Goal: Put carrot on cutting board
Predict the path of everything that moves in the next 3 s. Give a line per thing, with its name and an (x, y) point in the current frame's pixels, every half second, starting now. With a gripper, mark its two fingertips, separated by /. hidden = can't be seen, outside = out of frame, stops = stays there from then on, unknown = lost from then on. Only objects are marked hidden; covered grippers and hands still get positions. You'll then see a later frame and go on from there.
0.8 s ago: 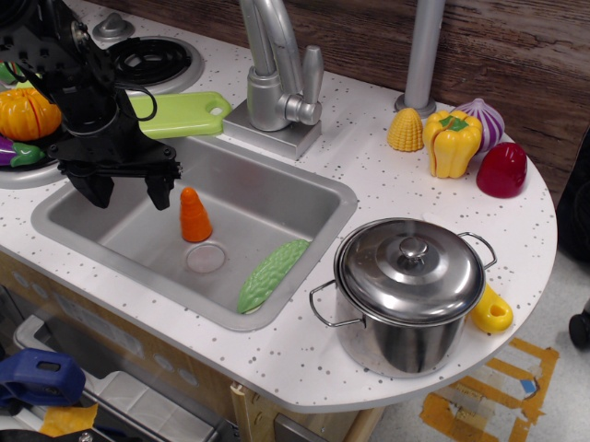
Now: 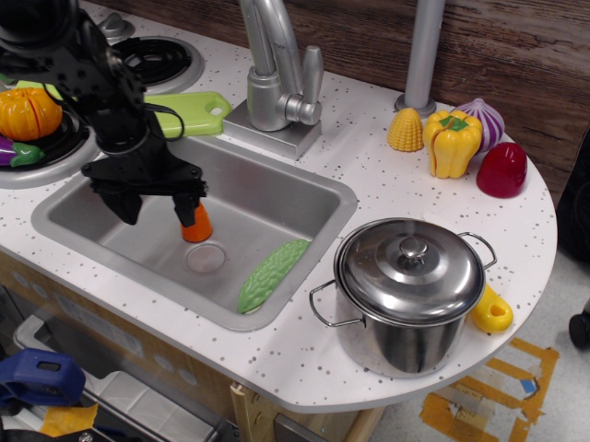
orange toy carrot: (195, 217) (195, 217) (197, 217) (196, 221) (184, 183) (169, 135) (154, 87)
black robot gripper: (131, 224)/(188, 226) (152, 220)/(205, 220) (178, 217)/(225, 217) (179, 220)/(212, 220) (168, 180)/(197, 183) (154, 130)/(181, 136) (140, 80)/(166, 88)

